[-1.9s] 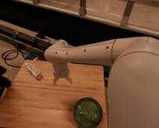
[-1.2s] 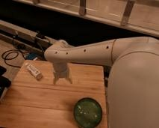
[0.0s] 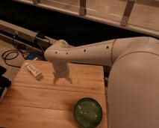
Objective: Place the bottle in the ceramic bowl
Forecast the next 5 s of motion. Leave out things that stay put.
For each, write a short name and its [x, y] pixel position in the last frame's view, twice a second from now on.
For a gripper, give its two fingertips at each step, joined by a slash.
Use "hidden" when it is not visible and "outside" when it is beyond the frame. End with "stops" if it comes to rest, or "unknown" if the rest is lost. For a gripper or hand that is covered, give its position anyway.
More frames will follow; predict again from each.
robot's right gripper: [56, 83]/[71, 82] [51, 82]/[66, 76] [37, 78]/[51, 69] [39, 78]/[53, 70] [46, 80]/[60, 72] [40, 75]/[53, 67] [32, 72]/[45, 64] [34, 73]/[47, 65] [38, 73]/[50, 64] [30, 70]/[40, 61] [26, 71]/[35, 62]

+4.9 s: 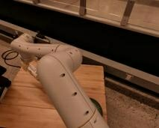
small clear bottle with white label: [34, 72] [34, 72] [34, 72] [34, 72] [34, 72] [34, 72] [34, 72] [32, 73] [35, 70] [40, 65] [46, 61]
robot's right gripper: [26, 71]/[35, 62] [26, 71]/[35, 62] [28, 71]/[38, 62] [28, 72]/[38, 63] [30, 74]/[39, 65] [30, 75]/[39, 68] [30, 79]/[39, 71] [32, 77]/[36, 74] [34, 70]/[35, 70] [39, 63]/[40, 62] [50, 64]/[51, 63]

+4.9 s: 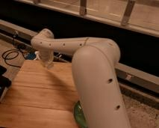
small clear bottle with white label: [45, 61] [51, 61] [58, 62] [65, 61] [73, 67] [80, 71] [85, 75] [87, 77] [91, 81] [94, 88] [91, 95]
robot's right gripper: [47, 64]/[48, 63] [58, 66]/[59, 65] [60, 65]/[61, 64] [67, 66]/[68, 66] [74, 71]/[76, 71] [84, 76]/[85, 75] [88, 81]/[89, 81] [88, 81]/[89, 81] [95, 85]/[96, 86] [95, 91]/[96, 91] [90, 97]/[92, 98]

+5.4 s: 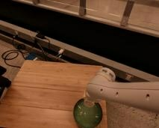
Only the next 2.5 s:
small clear bottle with white label: [90, 95] [92, 96] [92, 105] [91, 110] stops
robot's right gripper: [90, 98]/[92, 98] [92, 98]/[93, 98] [93, 106]/[95, 107] [91, 111]/[93, 111] [85, 109]/[98, 113] [82, 108]/[102, 114]

